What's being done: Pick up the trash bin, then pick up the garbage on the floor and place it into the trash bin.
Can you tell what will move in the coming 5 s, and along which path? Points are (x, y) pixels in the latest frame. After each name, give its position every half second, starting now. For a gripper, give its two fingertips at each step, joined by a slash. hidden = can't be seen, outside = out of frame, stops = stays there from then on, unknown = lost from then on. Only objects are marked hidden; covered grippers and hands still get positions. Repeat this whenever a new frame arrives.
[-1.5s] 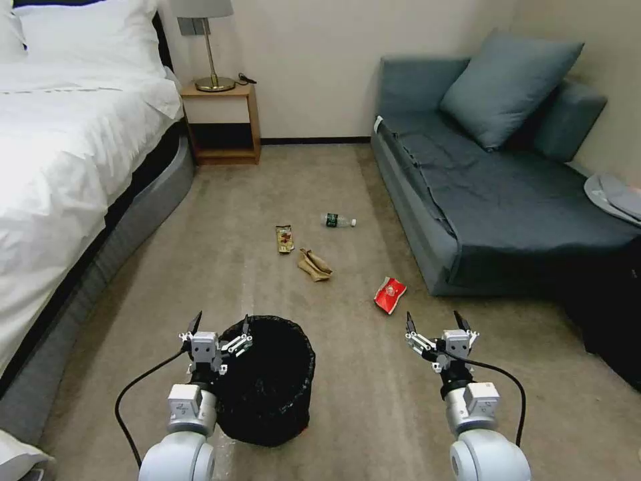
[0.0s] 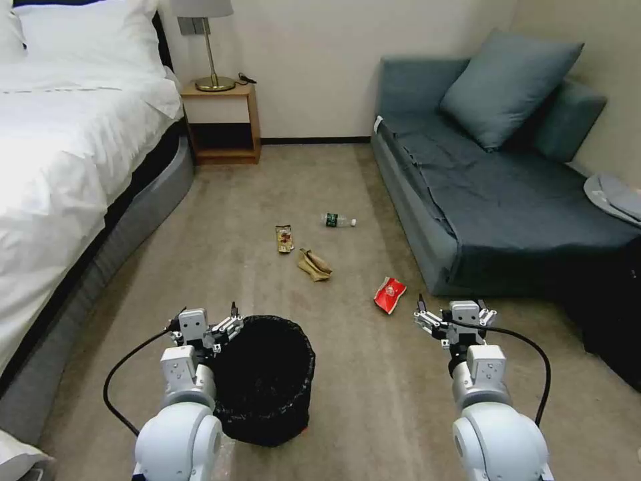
black-lined trash bin: (263, 381) (258, 383) (253, 385) (253, 387) (260, 390) (261, 390) (258, 387) (263, 388) (258, 376) (235, 361) (209, 346)
robot's left gripper: (183, 315)/(232, 307) (173, 336)/(225, 327) (180, 368)/(227, 359) (175, 406)/(219, 395) (185, 390)/(229, 380) (188, 390)/(230, 381) (201, 388)/(233, 381) (213, 384)/(223, 382) (214, 382)/(216, 382) (188, 351)/(189, 351) (142, 346)/(144, 346)

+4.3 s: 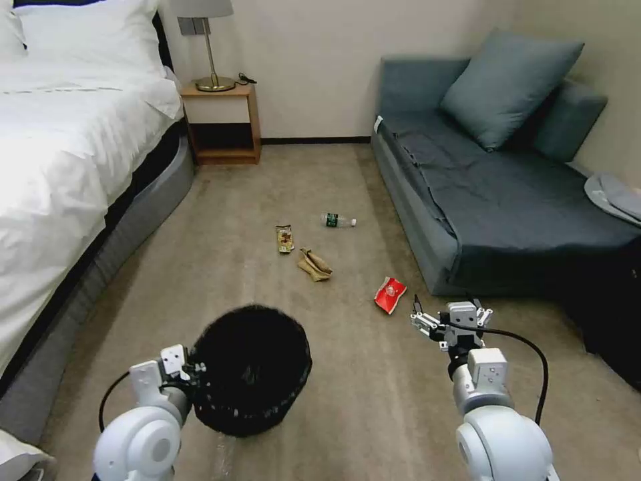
black-lined trash bin: (250, 370) (212, 348) (203, 344) (202, 343) (201, 342) (200, 342) (198, 342) (195, 342) (187, 345) (180, 348) (172, 350)
red and white snack bag: (390, 296) (390, 296) (390, 296) (390, 296) (394, 312) (399, 332) (402, 348) (405, 363) (405, 363) (405, 363) hidden
crumpled brown paper bag: (314, 266) (314, 266) (314, 266) (314, 266) (314, 279) (314, 295) (315, 308) (316, 319) stops
yellow snack wrapper: (284, 238) (284, 238) (284, 238) (284, 239) (283, 250) (282, 263) (281, 273) (279, 282) stops
robot's left gripper: (200, 363)/(202, 363) (160, 348)/(162, 348) (149, 348)/(151, 347) (149, 347)/(150, 346) (148, 346)/(150, 345) (147, 346)/(148, 346) (145, 346)/(147, 345) (141, 345)/(142, 345) (128, 350)/(129, 349) (120, 356)/(122, 356) (117, 355)/(119, 355)
robot's right gripper: (467, 294)/(416, 297) (475, 288)/(423, 290) (467, 279)/(414, 282) (451, 275)/(401, 281) (451, 275)/(401, 280) (452, 274)/(402, 279) (450, 274)/(401, 279) (446, 274)/(398, 280) (406, 297)/(365, 295) (397, 334)/(363, 324) (418, 348)/(386, 338)

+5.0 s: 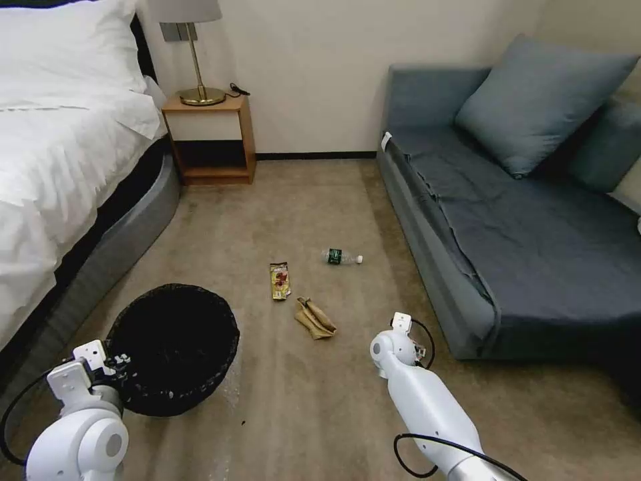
black-lined trash bin: (172, 350) (173, 347) (175, 347) (176, 348) (179, 348) (186, 347) (190, 348) (192, 348) (183, 348) (163, 347) (164, 347)
red and white snack bag: hidden (407, 362) (409, 362) hidden (295, 272) (236, 309) (198, 334) (196, 344) (190, 378) (175, 378) (177, 377)
robot's left gripper: (117, 355)/(119, 354) (117, 353)/(119, 352) (119, 352)/(121, 352) (119, 354)/(121, 354) (125, 352)/(127, 352) (134, 349)/(136, 348) (137, 350)/(139, 349) (140, 351)/(141, 350) (131, 352)/(132, 351) (105, 352)/(107, 351) (108, 352)/(110, 351)
robot's right gripper: (419, 350)/(387, 339) (416, 360)/(390, 351) (411, 363)/(402, 360) (390, 318)/(390, 318) (276, 265)/(276, 265) (195, 327)/(195, 327) (200, 337)/(200, 337) (212, 331)/(190, 338) (241, 275)/(196, 284) (346, 229)/(302, 239) (438, 259)/(384, 265)

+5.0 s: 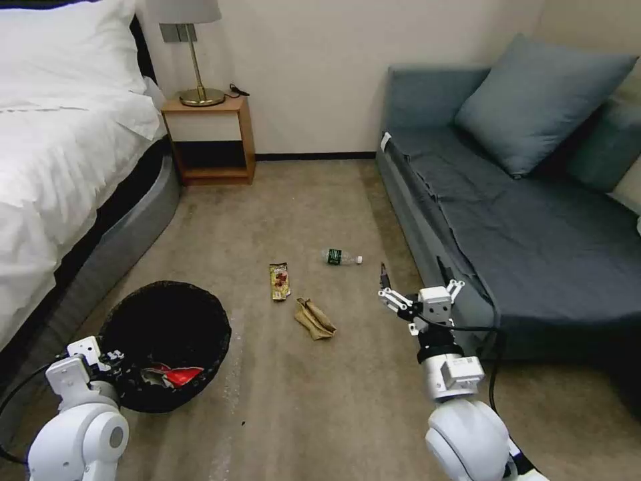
black-lined trash bin: (164, 347) (166, 345) (166, 344) (163, 344) (158, 345) (153, 347) (153, 346) (151, 349) (147, 351) (140, 352) (138, 351)
red and white snack bag: (177, 377) (179, 375) (179, 374) (175, 375) (171, 376) (168, 378) (168, 376) (166, 379) (163, 381) (156, 381) (155, 380)
crumpled brown paper bag: (316, 319) (316, 319) (316, 325) (316, 341) (316, 351) (317, 356) (314, 380) (314, 380) (314, 380) (314, 379) (313, 375)
yellow snack wrapper: (279, 282) (279, 282) (279, 286) (279, 298) (278, 306) (277, 309) (274, 327) stops
robot's left gripper: (108, 352)/(110, 351) (110, 350)/(112, 349) (110, 348)/(112, 348) (107, 347)/(109, 347) (98, 353)/(100, 352) (95, 353)/(97, 352) (95, 354)/(97, 353) (98, 353)/(100, 352) (88, 359)/(89, 358) (76, 362)/(78, 361) (77, 360)/(79, 359)
robot's right gripper: (436, 259)/(382, 266) (432, 267)/(379, 276) (422, 270)/(371, 280) (420, 268)/(369, 278) (410, 268)/(361, 280) (404, 269)/(356, 281) (400, 267)/(352, 279) (342, 307)/(305, 325) (333, 360)/(306, 380) (326, 369)/(302, 388) (322, 376)/(313, 383)

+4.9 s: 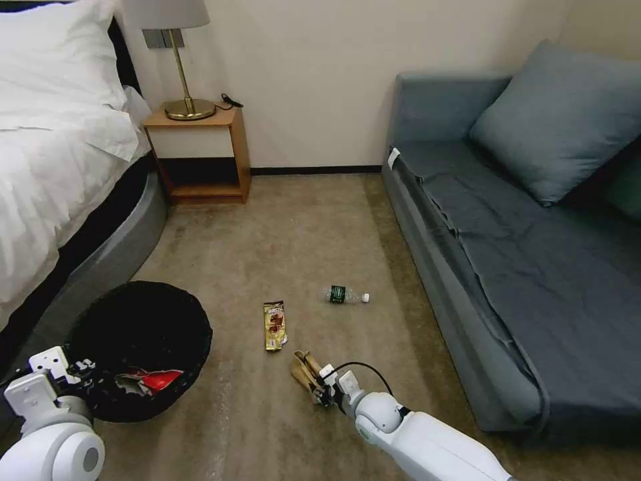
black-lined trash bin: (138, 351) (140, 351) (144, 352) (148, 351) (155, 350) (159, 351) (153, 353) (140, 351) (133, 354) stops
red and white snack bag: (154, 380) (156, 381) (159, 381) (164, 380) (169, 381) (172, 383) (166, 382) (156, 379) stops
crumpled brown paper bag: (312, 378) (316, 363) (285, 301) (205, 298) (167, 331) (179, 347) (177, 351) (167, 348) (160, 351) stops
robot's left gripper: (76, 360)/(78, 359) (77, 360)/(79, 359) (82, 360)/(84, 359) (88, 357)/(90, 356) (97, 356)/(99, 355) (102, 358)/(104, 357) (96, 359)/(98, 359) (77, 360)/(79, 359) (68, 366)/(70, 365) (74, 363)/(76, 362) (73, 362)/(75, 361)
robot's right gripper: (323, 375)/(310, 386) (320, 377)/(320, 377) (308, 287)/(308, 288) (209, 300)/(209, 301) (178, 345)/(178, 345) (185, 332)/(173, 341) (210, 278)/(171, 296) (319, 209)/(276, 230) (345, 239)/(301, 261) (341, 248)/(297, 270) (335, 250)/(293, 274)

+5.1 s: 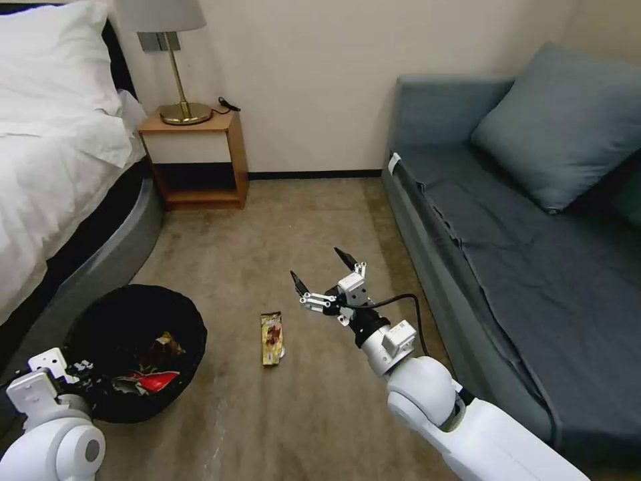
yellow snack wrapper: (271, 339) (267, 370) (266, 381) stops
robot's left gripper: (74, 362)/(76, 361) (73, 362)/(75, 361) (74, 361)/(76, 360) (74, 359)/(76, 358) (69, 362)/(71, 361) (63, 365)/(65, 364) stops
robot's right gripper: (335, 251)/(292, 275) (331, 254)/(289, 278) (328, 256)/(286, 281) (317, 299)/(280, 309) (302, 363)/(268, 376) (293, 375)/(260, 390) (289, 378)/(257, 394) (285, 381)/(254, 400) (286, 384)/(257, 403) (282, 385)/(262, 400) (283, 389)/(268, 400)

